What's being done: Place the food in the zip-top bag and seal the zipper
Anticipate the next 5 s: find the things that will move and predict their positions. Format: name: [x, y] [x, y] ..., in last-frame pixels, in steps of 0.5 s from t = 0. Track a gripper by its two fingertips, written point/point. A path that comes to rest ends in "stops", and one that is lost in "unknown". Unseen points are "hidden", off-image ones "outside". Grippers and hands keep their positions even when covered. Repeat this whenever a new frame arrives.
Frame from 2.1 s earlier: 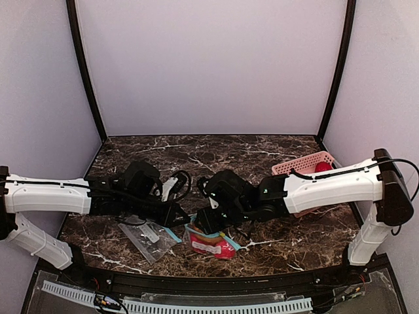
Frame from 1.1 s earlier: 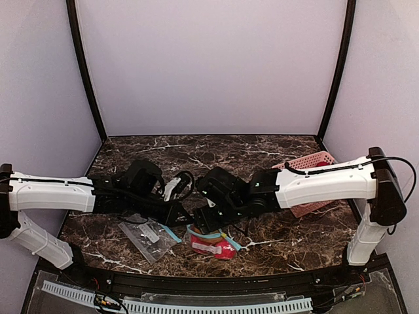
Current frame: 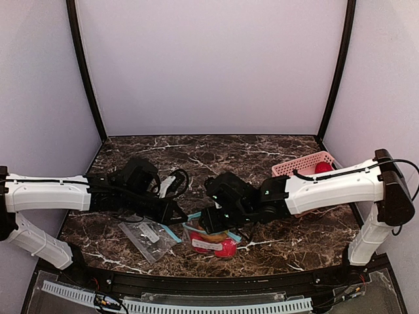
clear zip-top bag with blue zipper: [211, 237] [211, 237] [209, 237] [208, 237] [207, 236] [207, 234] [205, 233] [204, 232] [204, 231] [202, 231] [211, 241]
brown potato: [213, 235] [217, 234] [215, 234] [214, 234] [213, 233] [212, 231] [209, 227] [208, 226] [206, 224] [203, 223] [207, 234]
red round fruit: [226, 248] [226, 248] [223, 248] [222, 248] [221, 248] [220, 248] [219, 247] [218, 246] [217, 246] [215, 246] [230, 250]
dark red fruit: [200, 242] [200, 241] [197, 238] [197, 236] [197, 234] [196, 232] [194, 230] [194, 230] [193, 230] [192, 230] [200, 244]
left gripper: [188, 218]/[187, 220] [189, 218]/[188, 220] [190, 219]/[189, 221] [190, 218]/[189, 220] [190, 217]/[189, 219] [190, 215]/[189, 217] [190, 214]/[189, 215] [190, 214]/[188, 216] [190, 215]/[188, 217] [190, 216]/[189, 218] [194, 202]/[192, 206]
right gripper: [204, 231]/[213, 235] [207, 230]/[217, 235] [200, 231]/[210, 235] [201, 230]/[210, 236] [203, 228]/[214, 235] [210, 227]/[221, 236] [224, 232]/[231, 240] [216, 236]/[221, 241] [215, 231]/[219, 237] [215, 229]/[219, 235] [221, 233]/[222, 237]

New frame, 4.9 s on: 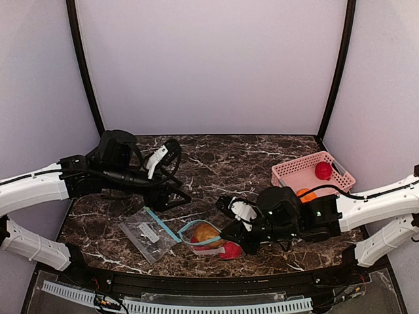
clear zip-top bag with blue zipper: [210, 241] [215, 241] [217, 241] [218, 245] [219, 246] [219, 249] [220, 248] [223, 246] [228, 241] stops
brown potato: [207, 234] [211, 234] [209, 234] [209, 238] [212, 241] [214, 245] [215, 244] [219, 240] [225, 233] [222, 233] [221, 234]
red round fruit: [230, 250] [232, 249] [234, 249] [233, 254] [234, 255] [236, 253] [237, 253] [238, 251] stops
dark red fruit: [200, 243] [204, 247] [207, 247] [208, 252] [207, 254] [209, 255] [209, 254] [212, 252] [219, 243] stops
left gripper: [191, 198]/[189, 201] [211, 227]/[213, 242] [215, 232]/[218, 245] [217, 240]/[218, 247] [217, 240]/[216, 245] [220, 241]/[218, 245] [221, 237]/[220, 243] [221, 225]/[225, 243] [239, 220]/[241, 238] [244, 227]/[243, 240] [248, 232]/[245, 240]
right gripper: [221, 234]/[222, 237] [223, 232]/[225, 236] [224, 234]/[225, 237] [227, 238]/[228, 241] [229, 240]/[230, 243] [240, 227]/[234, 241] [248, 236]/[242, 246] [245, 240]/[246, 244] [244, 239]/[246, 242] [245, 241]/[246, 243] [246, 242]/[248, 245]

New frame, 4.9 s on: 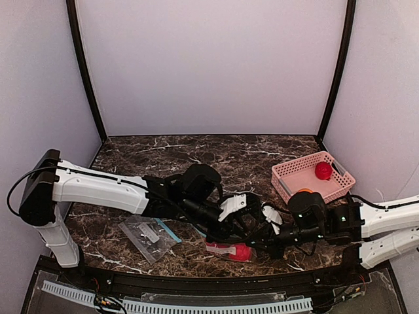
clear zip-top bag with blue zipper: [227, 243] [226, 243] [218, 244] [210, 242] [204, 239] [203, 239] [203, 239] [203, 239] [204, 238] [209, 234] [210, 233]
brown potato: [221, 234] [218, 235] [209, 241] [200, 242] [193, 240] [192, 241] [191, 240] [191, 238] [192, 235] [197, 231] [198, 231]
red round fruit: [240, 251] [241, 251] [238, 246] [230, 239] [222, 234] [221, 234] [220, 234] [220, 235] [220, 235] [225, 234] [227, 234]
dark red fruit: [215, 245] [218, 246] [216, 248] [210, 248] [203, 247] [201, 247] [201, 247] [200, 247] [200, 246] [202, 244] [205, 243]
left gripper: [247, 232]/[244, 240] [245, 234]/[243, 240] [234, 234]/[232, 238] [224, 231]/[222, 234] [216, 226]/[214, 229] [215, 227]/[213, 229] [216, 225]/[214, 228] [218, 222]/[216, 225] [219, 220]/[217, 222] stops
right gripper: [245, 242]/[247, 245] [246, 241]/[248, 244] [239, 237]/[241, 240] [239, 226]/[236, 235] [239, 218]/[232, 229] [228, 220]/[226, 225] [223, 220]/[224, 223] [223, 220]/[224, 222] [224, 218]/[225, 221] [231, 214]/[231, 217] [232, 213]/[233, 216]

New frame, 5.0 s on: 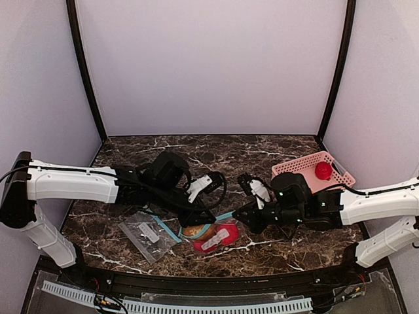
clear zip-top bag with blue zipper: [210, 233] [202, 234] [194, 235] [192, 234] [192, 232] [192, 230] [193, 230] [195, 227] [198, 212] [199, 219] [207, 234]
brown potato: [198, 231] [192, 232] [187, 233] [184, 231] [182, 230] hidden hidden hidden hidden [185, 228] [190, 235]
red round fruit: [227, 234] [218, 230] [211, 228] hidden hidden hidden hidden hidden [202, 192] [212, 210] [224, 234]
dark red fruit: [205, 243] [199, 248] [197, 250] [195, 248] [195, 247] [196, 247] [197, 247] [200, 247] hidden [203, 235] [204, 245]
left gripper: [216, 218]/[214, 221] [208, 218]/[206, 221] [201, 217]/[199, 219] [198, 214]/[196, 217] [197, 213]/[196, 216] [196, 213]/[195, 215] [194, 213]/[193, 216] [193, 213]/[192, 216] [195, 214]/[194, 217] [202, 214]/[200, 217] [209, 222]/[207, 225]
right gripper: [232, 213]/[233, 216] [207, 225]/[215, 237] [185, 233]/[200, 252] [178, 236]/[192, 254] [179, 233]/[191, 251] [177, 232]/[188, 249] [174, 232]/[183, 248] [172, 232]/[180, 246] [179, 227]/[183, 240] [201, 221]/[211, 235] [229, 210]/[232, 227]

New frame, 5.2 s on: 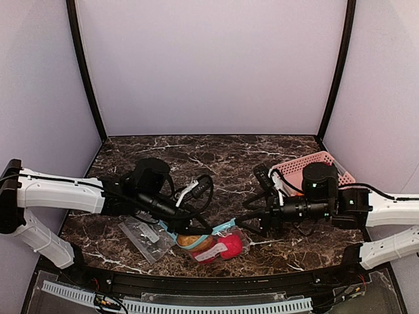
clear zip-top bag with blue zipper: [213, 242] [213, 249] [214, 248] [218, 242] [219, 239] [223, 243] [227, 247] [229, 247] [232, 245] [234, 241] [233, 240]
brown potato: [194, 241] [194, 246] [195, 243] [199, 237] [201, 235] [206, 237] [211, 239] [214, 240] [221, 238] [229, 233] [229, 231]
red round fruit: [230, 246] [230, 254] [229, 252] [234, 245] [237, 241] [240, 245] [244, 249] [245, 250] [247, 247] [249, 244] [247, 243]
dark red fruit: [205, 253] [203, 260] [204, 258] [207, 255] [210, 251] [215, 255] [219, 258] [221, 258] [224, 256] stops
left gripper: [213, 230]/[211, 232] [213, 235]/[211, 238] [214, 232]/[212, 234] [216, 225]/[214, 228] [217, 223]/[215, 226] [205, 232]/[203, 235] [194, 241]/[193, 245] [209, 246]/[206, 250] [218, 246]/[217, 249] [222, 243]/[220, 246] [221, 242]/[219, 245]
right gripper: [244, 204]/[236, 222] [227, 225]/[224, 234] [223, 227]/[224, 231] [228, 221]/[228, 224] [230, 219]/[230, 222] [233, 224]/[234, 227] [237, 228]/[237, 231] [239, 228]/[240, 232] [243, 228]/[243, 231] [247, 226]/[248, 230] [231, 229]/[236, 237]

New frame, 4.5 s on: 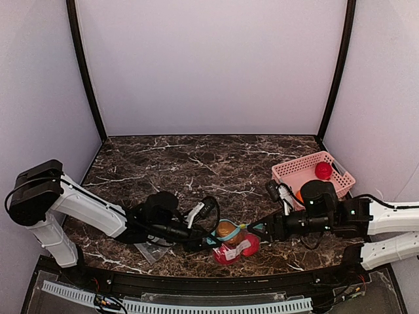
dark red fruit: [226, 254] [225, 253] [223, 252] [221, 251] [222, 250] [222, 250] [222, 249] [220, 247] stops
left gripper: [222, 243]/[220, 246] [221, 242]/[219, 245] [219, 241]/[217, 244] [215, 239]/[213, 243] [219, 239]/[217, 243] [219, 239]/[217, 242] [217, 239]/[215, 242] [218, 233]/[216, 238] [217, 219]/[214, 223] [217, 214]/[215, 218] [217, 217]/[215, 220]
right gripper: [247, 226]/[248, 230] [230, 230]/[235, 238] [219, 232]/[227, 244] [218, 233]/[227, 247] [228, 232]/[237, 246] [223, 232]/[232, 245] [214, 232]/[223, 245] [218, 234]/[227, 248] [220, 234]/[229, 249] [220, 234]/[229, 249] [222, 232]/[231, 246]

